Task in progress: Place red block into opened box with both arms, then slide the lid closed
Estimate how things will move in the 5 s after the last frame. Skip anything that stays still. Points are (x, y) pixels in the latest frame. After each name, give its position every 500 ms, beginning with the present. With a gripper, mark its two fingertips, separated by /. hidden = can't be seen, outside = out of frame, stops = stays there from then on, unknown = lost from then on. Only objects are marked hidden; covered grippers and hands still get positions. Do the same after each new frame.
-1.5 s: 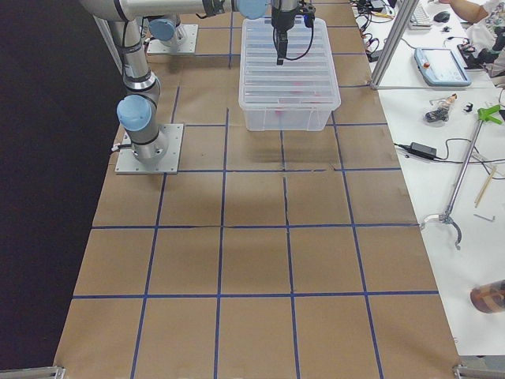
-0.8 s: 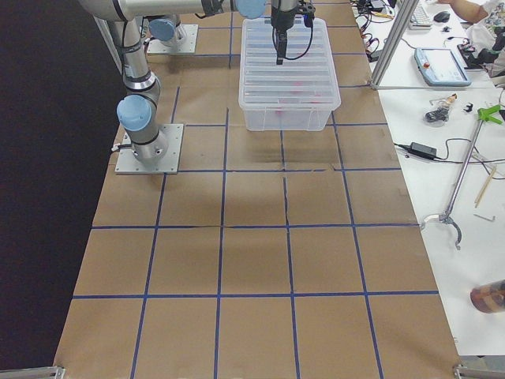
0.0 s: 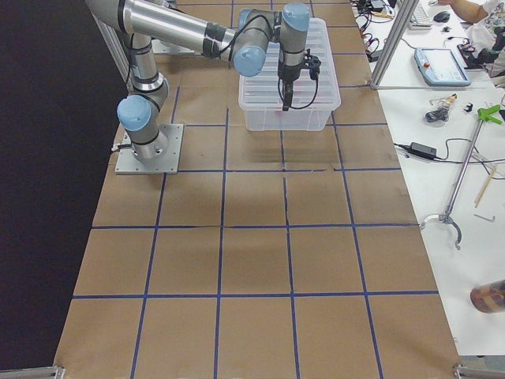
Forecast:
clear plastic box lid: (288, 62) (288, 62) (288, 62) (288, 62) (289, 66) (290, 71) (290, 77) (289, 83) (288, 89) (288, 92) (289, 95)
robot's left gripper: outside outside outside outside outside outside outside outside outside outside (281, 10)/(265, 10)
robot's right gripper: (284, 87)/(285, 104) (281, 102)/(282, 119) (279, 103)/(280, 119) (277, 106)/(279, 122) (277, 109)/(281, 125) (280, 119)/(284, 135) (280, 127)/(284, 144) (279, 137)/(282, 154) (278, 144)/(281, 161) (278, 147)/(280, 163) (276, 126)/(277, 142)

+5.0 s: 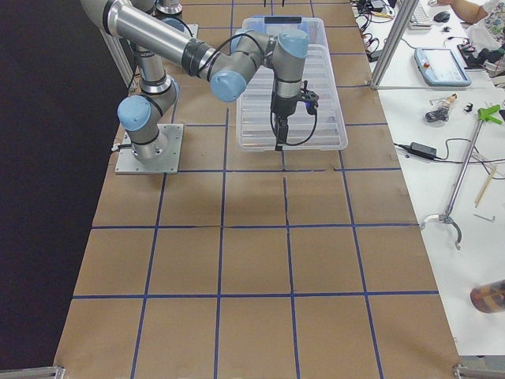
robot's left gripper: (281, 11)/(265, 11) (282, 24)/(267, 24) (281, 29)/(266, 28) (278, 30)/(272, 30) (279, 26)/(273, 26) (276, 9)/(270, 9) (278, 6)/(271, 7) (279, 28)/(272, 28) (284, 49)/(277, 49) (283, 59)/(276, 59) (287, 50)/(271, 50)
robot's right gripper: (276, 123)/(277, 139) (277, 74)/(276, 91) (273, 44)/(270, 61) (271, 42)/(268, 58) (271, 43)/(268, 59) (271, 43)/(269, 59) (272, 45)/(269, 61) (272, 46)/(270, 62) (272, 51)/(269, 67) (273, 54)/(269, 70) (275, 62)/(271, 79)

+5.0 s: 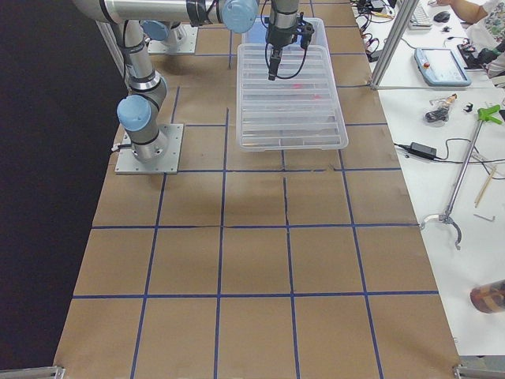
clear plastic box lid: (289, 95) (289, 95) (289, 95) (289, 95) (289, 95) (288, 94) (287, 93) (287, 90) (288, 86) (288, 82) (288, 77)
robot's left gripper: (287, 47)/(271, 48) (281, 17)/(263, 17) outside/(255, 3) outside outside stops
robot's right gripper: (275, 63)/(272, 80) (277, 86)/(277, 106) (283, 132)/(287, 154) (284, 161)/(287, 182) (274, 164)/(277, 185) (271, 162)/(272, 183) (266, 159)/(267, 180) (263, 159)/(263, 179) (265, 153)/(264, 173) (267, 147)/(267, 166) (270, 138)/(270, 156)

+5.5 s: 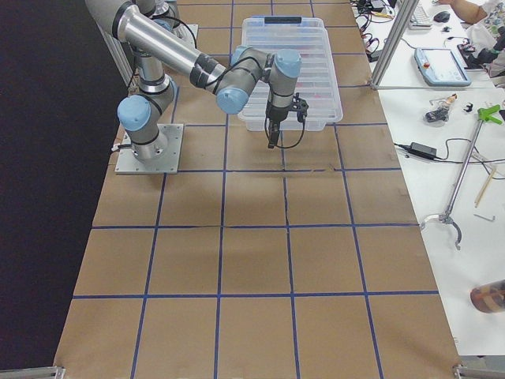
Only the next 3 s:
robot's right gripper: (271, 130)/(271, 147) (272, 122)/(272, 138) (272, 115)/(272, 131) (275, 111)/(275, 126) (280, 89)/(281, 105) (275, 53)/(274, 68) (272, 44)/(271, 59)

